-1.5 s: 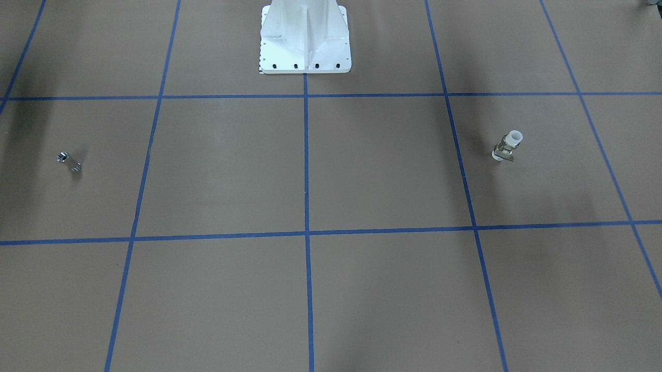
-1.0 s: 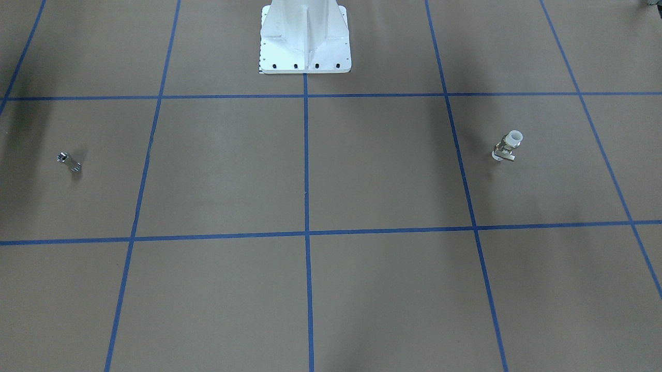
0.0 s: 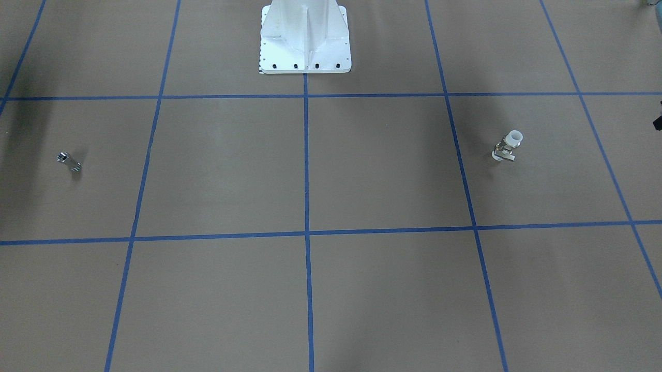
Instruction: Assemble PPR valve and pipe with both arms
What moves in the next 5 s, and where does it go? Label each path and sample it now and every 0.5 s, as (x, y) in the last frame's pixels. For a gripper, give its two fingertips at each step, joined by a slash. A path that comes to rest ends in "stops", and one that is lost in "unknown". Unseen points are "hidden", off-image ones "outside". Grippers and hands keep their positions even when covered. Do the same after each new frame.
white PPR valve: (507, 146) (507, 146) (507, 146) (507, 146) (507, 146) (507, 146) (507, 146) (507, 146) (506, 146) (499, 144) (483, 139)
robot's left gripper: outside/(658, 128) (618, 147)/(582, 139) (555, 145)/(520, 138) (530, 143)/(496, 136) (525, 143)/(492, 136) (522, 145)/(489, 138) (519, 146)/(492, 140) (519, 145)/(492, 140) (517, 145)/(494, 141) (513, 144)/(497, 141) (499, 133)/(481, 130)

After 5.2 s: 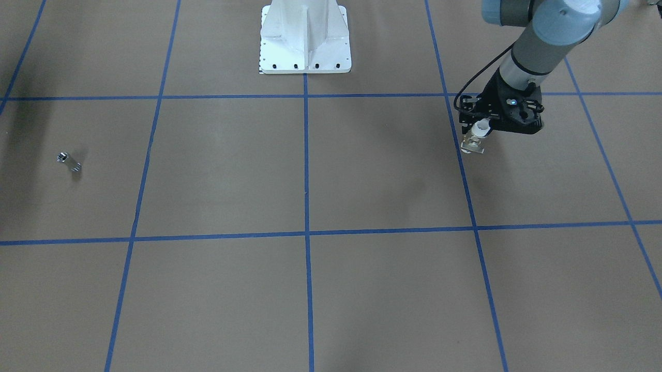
white PPR valve: (476, 136) (409, 152) (350, 168) (329, 174) (318, 176) (307, 179) stops
robot's left gripper: (482, 134)/(464, 132) (417, 147)/(398, 146) (358, 160)/(340, 162) (323, 175)/(305, 177) (314, 176)/(297, 178) (312, 173)/(294, 175) (314, 173)/(294, 175) (321, 167)/(284, 170) (358, 147)/(318, 145) (481, 152)/(437, 143) (625, 161)/(578, 143)
robot's right gripper: outside outside outside outside outside outside outside outside outside outside (13, 151)/outside

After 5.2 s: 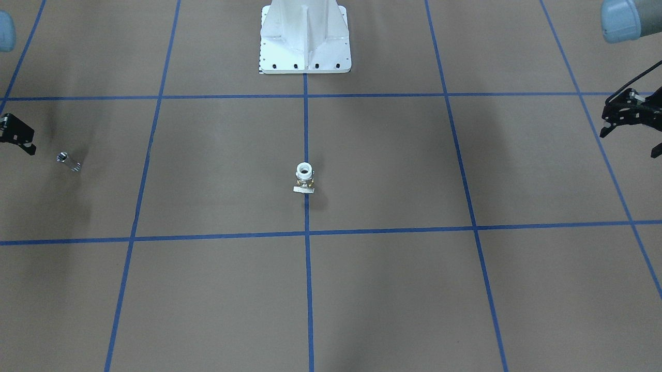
small metal pipe fitting: (69, 161) (69, 161) (69, 161) (69, 161) (69, 161) (69, 161) (70, 161) (71, 161) (73, 161) (96, 161) (123, 160)
robot's left gripper: (649, 155)/(602, 136) (653, 152)/(607, 132) (653, 151)/(607, 132) (653, 151)/(607, 132) (653, 151)/(607, 132) (653, 151)/(607, 132) (653, 151)/(607, 132) (653, 151)/(607, 132) (653, 151)/(607, 132) outside/(623, 130) outside
robot's right gripper: (32, 152)/outside (67, 154)/(26, 157) (80, 155)/(43, 158) (81, 156)/(50, 159) (78, 159)/(54, 161) (73, 162)/(55, 163) (73, 161)/(55, 163) (75, 160)/(58, 162) (75, 160)/(63, 161) (87, 158)/(74, 160) (126, 157)/(112, 159)

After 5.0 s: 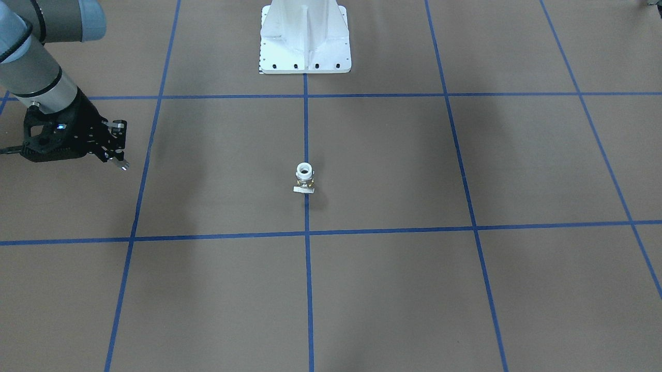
small metal pipe fitting: (117, 160) (194, 155) (274, 151) (296, 154) (302, 159) (304, 163) stops
robot's right gripper: (121, 158)/(107, 160) (197, 153)/(184, 153) (277, 148)/(264, 146) (317, 153)/(304, 150) (311, 159)/(299, 156) (311, 164)/(299, 161) (310, 165)/(298, 162) (311, 164)/(299, 161) (309, 164)/(297, 161) (309, 166)/(296, 163) (320, 169)/(285, 162)

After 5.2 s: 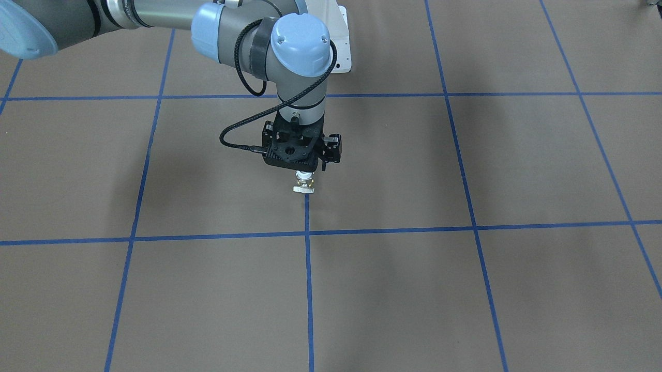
robot's right gripper: (322, 168)/(281, 161) (270, 195)/(223, 189) (119, 218)/(62, 220) outside outside outside outside outside outside stops

